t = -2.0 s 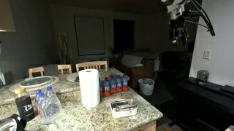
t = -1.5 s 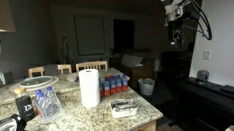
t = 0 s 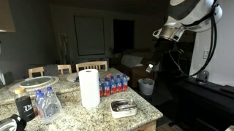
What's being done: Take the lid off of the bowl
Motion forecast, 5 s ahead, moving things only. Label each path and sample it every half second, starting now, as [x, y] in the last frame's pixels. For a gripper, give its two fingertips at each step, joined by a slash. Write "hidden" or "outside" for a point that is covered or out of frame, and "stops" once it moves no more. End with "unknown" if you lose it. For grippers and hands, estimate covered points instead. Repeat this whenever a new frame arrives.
gripper: [152, 71]/[149, 73] [135, 66]/[129, 70] [135, 67]/[129, 72] [126, 81]/[122, 90] [122, 99]/[123, 111] [126, 107]/[131, 119] [123, 103]/[129, 114] [121, 91]/[126, 102] [129, 101]/[135, 111] [129, 109]/[131, 113] [126, 105]/[126, 107]

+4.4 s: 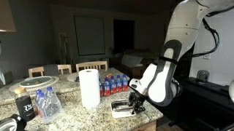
clear plastic lid: [124, 106] [124, 106] [124, 102] [124, 99] [125, 97] [124, 95] [123, 93] [122, 90] [126, 83] [132, 81] [136, 92]
rectangular metal bowl: [124, 109] [124, 111] [124, 108] [124, 106] [125, 104] stops
gripper: [129, 108]/[132, 114] [126, 106]/[126, 107] [127, 103]/[127, 104] [127, 98]/[127, 99] [128, 98]/[127, 99] [123, 92]/[123, 93] [122, 93]/[121, 93] [124, 86]/[123, 86] [127, 78]/[126, 78] [134, 74]/[133, 74] [139, 86]/[138, 85]

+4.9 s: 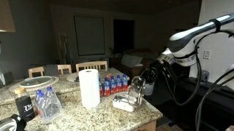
clear plastic lid: [136, 92] [131, 95] [122, 95] [128, 95] [129, 93] [128, 92] [127, 95] [127, 96] [126, 95] [126, 96] [128, 102]
gripper: [139, 85]/[138, 84] [133, 87]/[132, 86] [125, 87]/[125, 86] [131, 88]/[130, 88] [132, 87]/[132, 86] [132, 85]/[132, 84] [131, 89]/[130, 88] [129, 91]/[129, 90] [128, 89]/[127, 89] [129, 90]/[128, 89] [131, 94]/[129, 90]

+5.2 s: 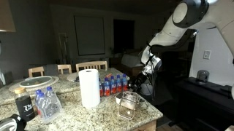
clear plastic lid: [128, 105] [128, 107] [128, 113] stops
gripper: [131, 94]/[128, 89] [133, 95]/[128, 88] [132, 93]/[128, 86] [132, 92]/[127, 86] [132, 90]/[127, 84] [135, 81]/[129, 78] [142, 71]/[138, 71] [149, 63]/[144, 65] [156, 63]/[148, 66] stops

